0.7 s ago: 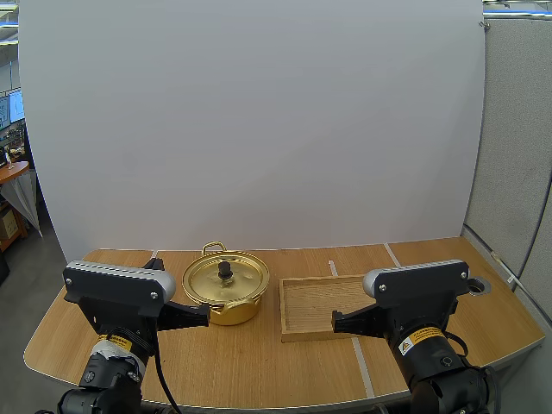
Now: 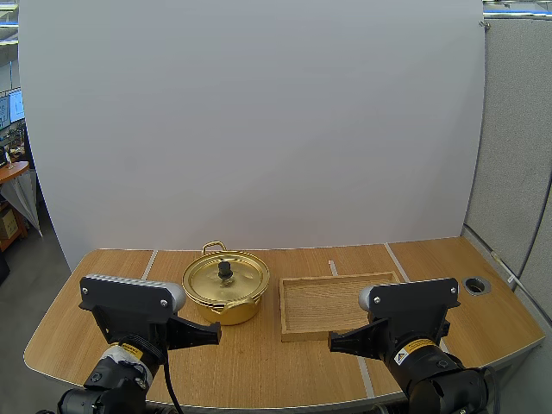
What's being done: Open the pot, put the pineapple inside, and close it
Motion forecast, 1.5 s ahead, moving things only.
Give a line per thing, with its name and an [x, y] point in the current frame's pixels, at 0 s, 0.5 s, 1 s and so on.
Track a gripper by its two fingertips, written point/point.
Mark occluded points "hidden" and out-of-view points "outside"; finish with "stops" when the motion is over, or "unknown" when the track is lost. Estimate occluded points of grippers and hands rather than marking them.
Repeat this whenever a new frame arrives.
robot's left gripper: [170, 274]/[170, 274] [174, 305]/[174, 305] stops
robot's right gripper: [381, 291]/[381, 291] [376, 316]/[376, 316] stops

